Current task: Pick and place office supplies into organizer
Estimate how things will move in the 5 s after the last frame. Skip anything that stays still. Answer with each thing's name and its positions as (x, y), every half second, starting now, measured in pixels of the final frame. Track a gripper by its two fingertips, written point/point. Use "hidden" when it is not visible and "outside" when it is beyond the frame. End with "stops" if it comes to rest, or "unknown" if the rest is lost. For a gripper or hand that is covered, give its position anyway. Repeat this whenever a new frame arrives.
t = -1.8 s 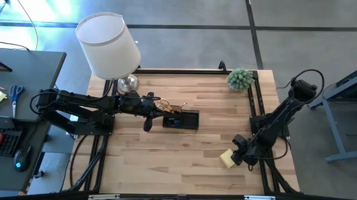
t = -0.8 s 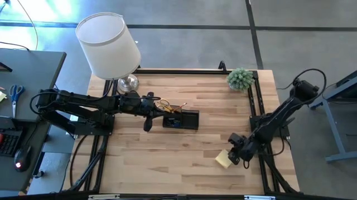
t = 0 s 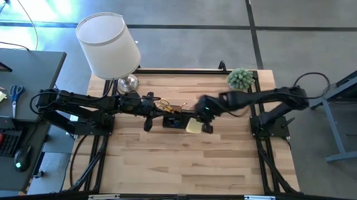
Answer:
yellow sticky note pad: (195, 126) (191, 122) stops
robot's left gripper: (166, 114)/(166, 114) (165, 115)/(165, 115) (165, 116)/(165, 116) (165, 116)/(165, 116) (165, 116)/(165, 116) (165, 116)/(165, 116) (165, 116)/(165, 116) (165, 116)/(165, 116) (165, 116)/(165, 116) (154, 116)/(154, 116) (145, 117)/(145, 118)
robot's right gripper: (198, 121)/(198, 121) (191, 112)/(191, 112) (190, 114)/(190, 114) (190, 115)/(190, 115) (190, 117)/(190, 116) (190, 116)/(190, 115) (190, 116)/(190, 114) (191, 119)/(191, 114) (194, 117)/(194, 112) (197, 116)/(198, 111) (205, 114)/(206, 109)

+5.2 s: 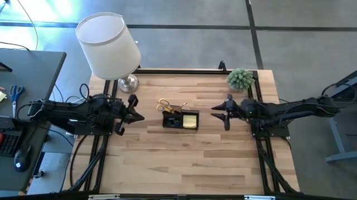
robot's left gripper: (144, 118)/(144, 118) (143, 118)/(143, 118) (136, 118)/(136, 118) (136, 120)/(136, 120) (138, 122)/(138, 122) (140, 119)/(140, 119) stops
robot's right gripper: (210, 113)/(211, 109) (217, 112)/(218, 107) (218, 114)/(220, 109) (218, 117)/(219, 112) (219, 115)/(219, 110) (220, 113)/(221, 108) (220, 113)/(220, 108) (221, 113)/(222, 108) stops

